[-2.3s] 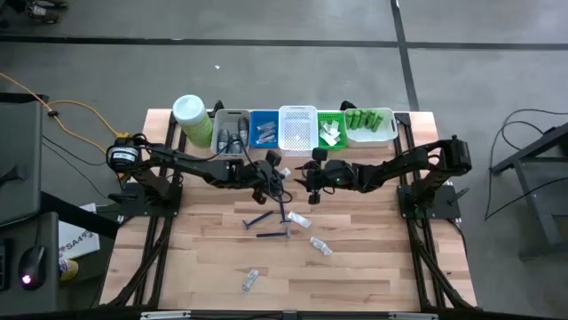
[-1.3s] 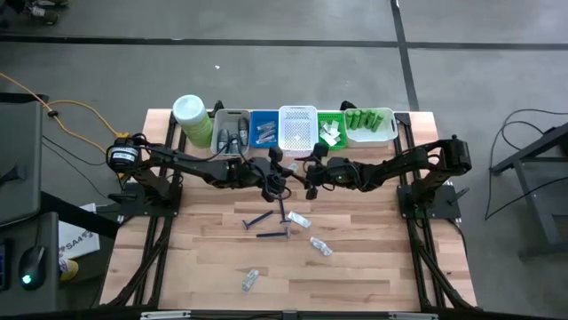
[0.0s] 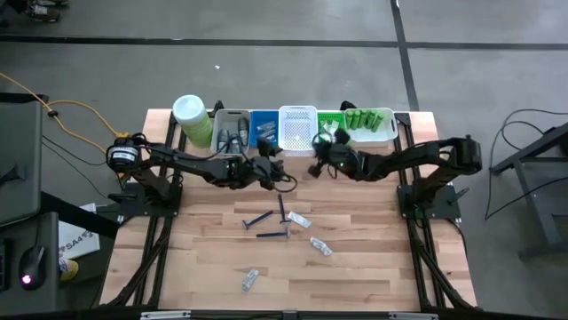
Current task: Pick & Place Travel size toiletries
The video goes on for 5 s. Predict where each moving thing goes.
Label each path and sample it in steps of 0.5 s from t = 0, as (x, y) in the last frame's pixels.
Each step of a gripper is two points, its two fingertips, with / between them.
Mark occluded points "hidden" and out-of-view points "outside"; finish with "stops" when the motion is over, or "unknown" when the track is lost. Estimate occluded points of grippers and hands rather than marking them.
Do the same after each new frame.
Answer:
small white toothpaste tube: (318, 150) (327, 137) (330, 131) stops
robot's left gripper: (282, 148)/(283, 159) (274, 148)/(275, 159) (275, 148)/(276, 160) (267, 149)/(269, 161) (256, 180)/(255, 192) (250, 227)/(244, 239) (254, 257)/(243, 272) (256, 273)/(244, 287) (256, 274)/(246, 287) (253, 273)/(246, 284) (252, 272)/(252, 273)
robot's right gripper: (309, 145)/(309, 145) (332, 132)/(332, 132) (331, 134)/(337, 131) (329, 136)/(338, 132) (322, 155)/(328, 148) (322, 184)/(327, 176) (323, 201)/(328, 192) stops

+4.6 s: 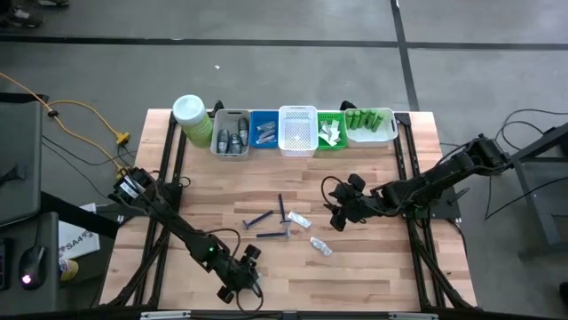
small white toothpaste tube: (250, 280) (252, 276) (263, 246) (273, 208) (278, 188) (282, 182) (286, 176) (292, 176) (294, 176) (301, 170) (309, 165)
robot's left gripper: (252, 273)/(247, 282) (254, 270)/(254, 271) (268, 241)/(268, 241) (279, 195)/(279, 195) (276, 176)/(276, 176) (273, 170)/(273, 170) (278, 165)/(278, 165) (293, 171)/(293, 171) (299, 176)/(299, 176) stops
robot's right gripper: (324, 204)/(329, 195) (324, 204)/(329, 195) (318, 210)/(321, 199) (302, 213)/(304, 202) (300, 198)/(302, 187) (299, 191)/(301, 180) (296, 194)/(296, 183) (294, 179)/(296, 168) (295, 178)/(297, 167) (298, 176)/(299, 173) (301, 172)/(301, 172)

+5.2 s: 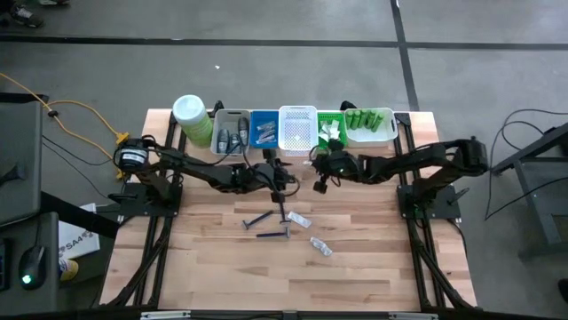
small white toothpaste tube: (311, 163) (330, 132) stops
robot's left gripper: (293, 165)/(295, 175) (279, 159)/(281, 169) (276, 157)/(279, 168) (268, 158)/(272, 168) (267, 160)/(271, 170) (265, 161)/(269, 171) (259, 165)/(263, 175) (259, 168)/(262, 178) stops
robot's right gripper: (307, 164)/(307, 163) (331, 128)/(331, 128) (335, 119)/(335, 119) (334, 125)/(334, 125) (333, 131)/(339, 128) (330, 138)/(336, 132) (327, 185)/(328, 175) (334, 208)/(331, 199) (326, 220)/(321, 212) (312, 226)/(308, 219) (312, 225)/(308, 219)

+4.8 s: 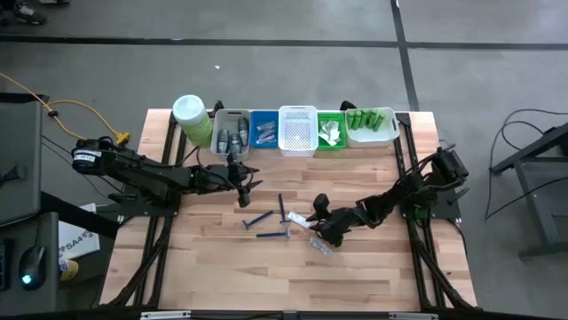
small white toothpaste tube: (299, 220) (299, 220) (299, 220) (299, 219) (300, 219) (300, 218) (309, 189) (328, 145) (333, 132) stops
robot's right gripper: (312, 226)/(308, 220) (312, 223)/(308, 217) (313, 223)/(309, 218) (314, 223)/(309, 219) (311, 223)/(305, 219) (308, 221)/(308, 221) (313, 198)/(313, 198) (331, 154)/(331, 154) (334, 139)/(334, 139) (334, 137)/(334, 137) (336, 134)/(337, 125)

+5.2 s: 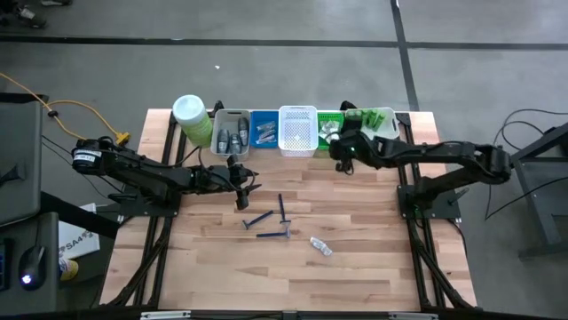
small white toothpaste tube: (321, 246) (321, 246) (321, 246) (321, 246) (321, 246) (321, 246) (321, 246) (322, 236) (326, 196) (332, 133) (329, 132)
robot's right gripper: (332, 141)/(334, 130) (334, 188)/(332, 178) (339, 222)/(333, 212) (331, 246)/(325, 238) (326, 253)/(319, 245) (325, 247)/(318, 241) (325, 250)/(318, 245) (323, 244)/(323, 244) (323, 203)/(323, 203) (331, 138)/(331, 138) (328, 137)/(328, 133)

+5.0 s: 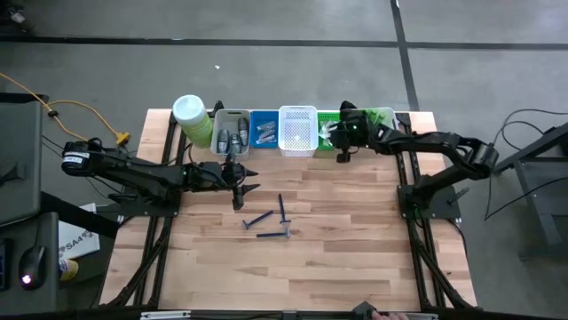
robot's left gripper: (258, 175)/(260, 185) (259, 171)/(262, 180) (251, 173)/(256, 181) (248, 188)/(254, 195) (248, 209)/(254, 217) (247, 219)/(252, 227) (245, 219)/(249, 228) (244, 221)/(247, 227) (244, 223)/(245, 224) (246, 223)/(246, 223) (250, 218)/(251, 222)
robot's right gripper: (328, 137)/(328, 133) (330, 139)/(334, 129) (332, 152)/(335, 142) (334, 156)/(336, 146) (334, 159)/(335, 148) (334, 160)/(336, 149) (334, 160)/(336, 149) (334, 160)/(336, 149) (334, 160)/(336, 150) stops

